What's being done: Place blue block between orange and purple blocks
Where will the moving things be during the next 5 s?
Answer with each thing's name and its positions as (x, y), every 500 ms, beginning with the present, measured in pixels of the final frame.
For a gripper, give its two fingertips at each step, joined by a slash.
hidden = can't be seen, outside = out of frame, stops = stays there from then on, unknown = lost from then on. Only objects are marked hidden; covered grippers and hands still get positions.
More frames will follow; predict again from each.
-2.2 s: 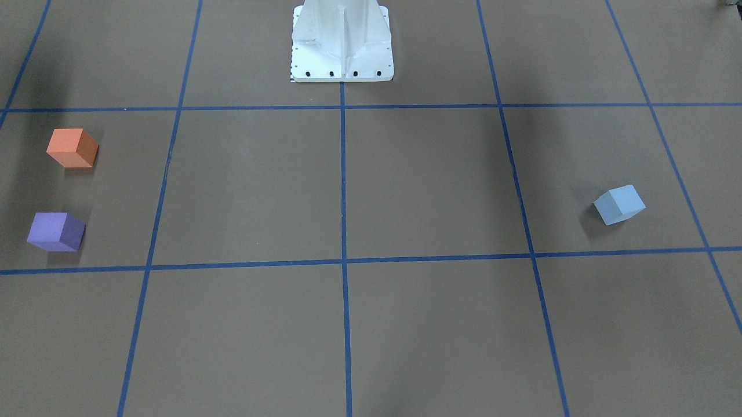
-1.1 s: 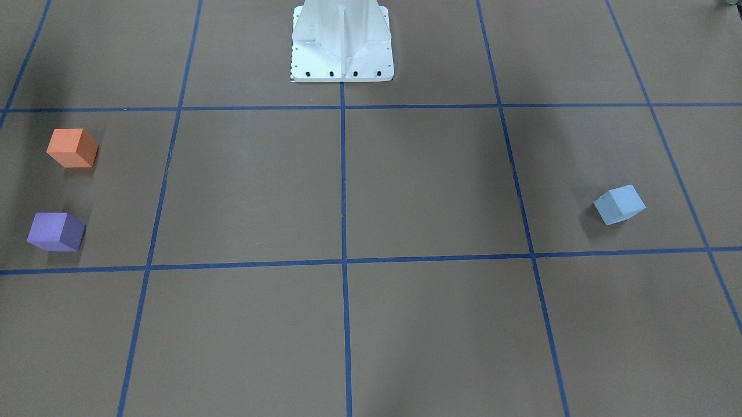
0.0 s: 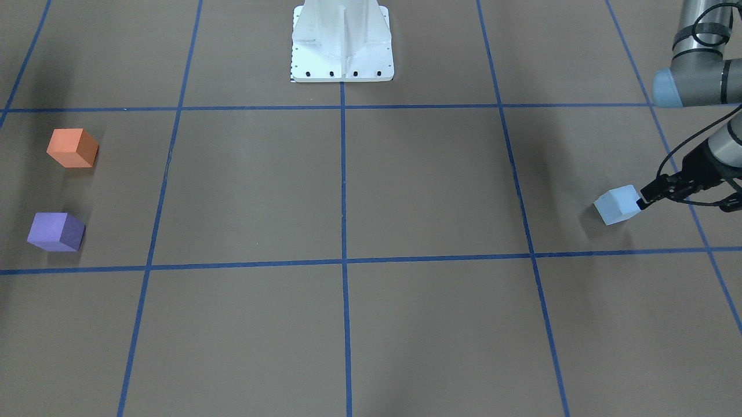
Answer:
light blue block: (619, 205) (618, 205) (617, 206) (614, 207) (561, 222) (478, 204) (393, 184) (352, 176) stops
robot's left gripper: (675, 198)/(641, 205) (647, 198)/(613, 204) (629, 198)/(595, 203) (612, 207)/(591, 210) (567, 218)/(544, 219) (444, 199)/(421, 198) (370, 175)/(347, 174) (361, 175)/(336, 174) (371, 169)/(329, 166) (482, 171)/(435, 164) (682, 181)/(630, 166)
robot's right gripper: outside outside outside outside outside outside outside outside outside (14, 154)/outside (147, 165)/(99, 173)

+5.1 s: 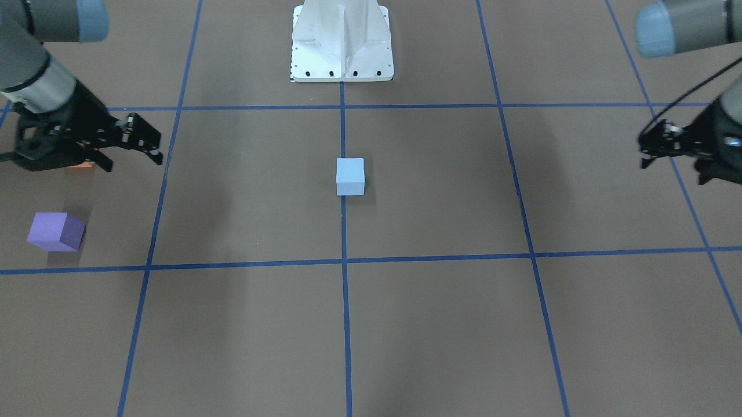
light blue block: (350, 177) (350, 177) (350, 177) (350, 177) (350, 177) (340, 178) (271, 179) (201, 181) (136, 183) (93, 186) (50, 189)
robot's left gripper: (733, 175)/(680, 160) outside outside outside outside outside outside outside stops
robot's right gripper: (185, 164)/(137, 170) (305, 162)/(259, 164) (361, 182)/(318, 184) (366, 186)/(325, 188) (369, 179)/(329, 181) (363, 176)/(332, 178) (342, 187)/(317, 188) (264, 179)/(235, 181) (142, 181)/(113, 182) (79, 182)/(52, 183) (63, 190)/(37, 191)

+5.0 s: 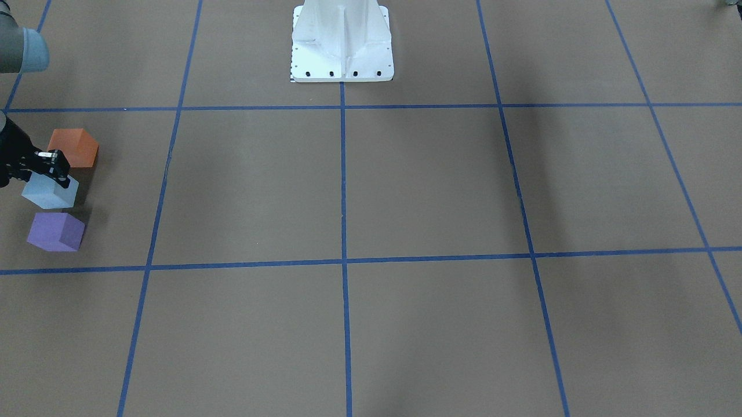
light blue block: (50, 189) (60, 188) (70, 187) stops
robot's right gripper: (63, 190)/(37, 191) (69, 189)/(44, 190) (79, 187)/(48, 189) (53, 170)/(6, 176) outside outside outside outside outside outside outside

